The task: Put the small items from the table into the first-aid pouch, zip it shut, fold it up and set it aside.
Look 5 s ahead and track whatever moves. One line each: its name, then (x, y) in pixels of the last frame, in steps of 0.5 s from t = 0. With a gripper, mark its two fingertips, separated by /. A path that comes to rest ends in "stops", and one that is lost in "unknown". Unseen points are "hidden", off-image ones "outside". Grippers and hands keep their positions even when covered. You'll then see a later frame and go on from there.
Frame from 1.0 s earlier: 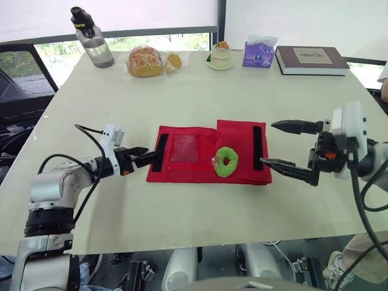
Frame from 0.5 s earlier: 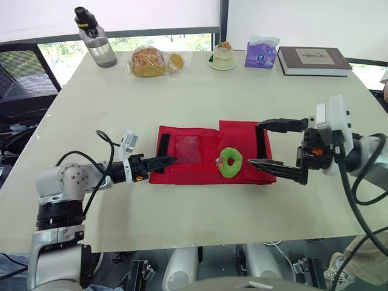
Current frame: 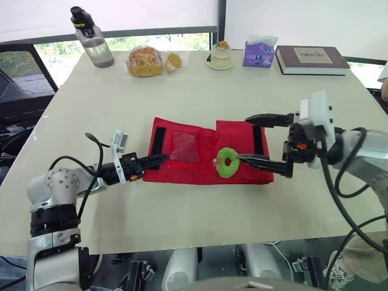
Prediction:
red first-aid pouch: (210, 153) (201, 150) (215, 144) (227, 140) (235, 145) (240, 148) (242, 150) (242, 149) (241, 149) (243, 150) (244, 151)
green doughnut-shaped ring: (227, 162) (219, 161) (225, 155) (231, 152) (232, 157) hidden hidden hidden hidden hidden hidden
left gripper: (167, 157)/(170, 157) (159, 153)/(162, 152) (193, 135)/(196, 134) (218, 124)/(221, 123) (229, 131)/(232, 132) (236, 130)/(245, 141) (240, 129)/(251, 141) (253, 125)/(259, 129) (257, 115)/(261, 115) (262, 127)/(271, 132) (268, 140)/(274, 144)
right gripper: (245, 120)/(236, 156) (229, 139)/(229, 141) (228, 141)/(229, 143) (231, 141)/(232, 143) (283, 138)/(277, 148) (302, 137)/(288, 157) (308, 138)/(292, 159) (310, 139)/(294, 160) (312, 139)/(295, 160) (311, 140)/(294, 162) (308, 146)/(293, 168)

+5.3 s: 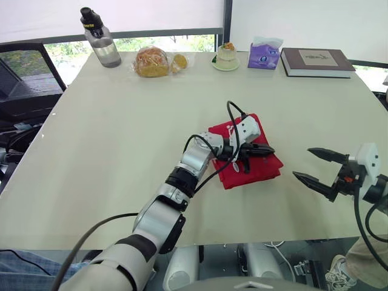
red first-aid pouch: (245, 152) (244, 152) (244, 152) (243, 151) (242, 151) (241, 151) (241, 152) (238, 155) (241, 153) (273, 130) (304, 107)
left gripper: (271, 147)/(275, 151) (279, 175)/(283, 178) (277, 149)/(281, 152) (249, 114)/(253, 116) (230, 109)/(233, 111) (201, 109)/(205, 120) (176, 124)/(183, 149) (180, 125)/(188, 153) (184, 119)/(193, 146) (188, 106)/(199, 132) (192, 94)/(204, 118)
right gripper: (307, 149)/(292, 172) (311, 148)/(296, 170) (313, 141)/(298, 164) (311, 139)/(296, 160) (304, 140)/(288, 158) (286, 140)/(270, 154) (263, 149)/(253, 157) (255, 160)/(252, 161) (262, 161)/(260, 162) (285, 136)/(284, 136) (307, 111)/(309, 111)

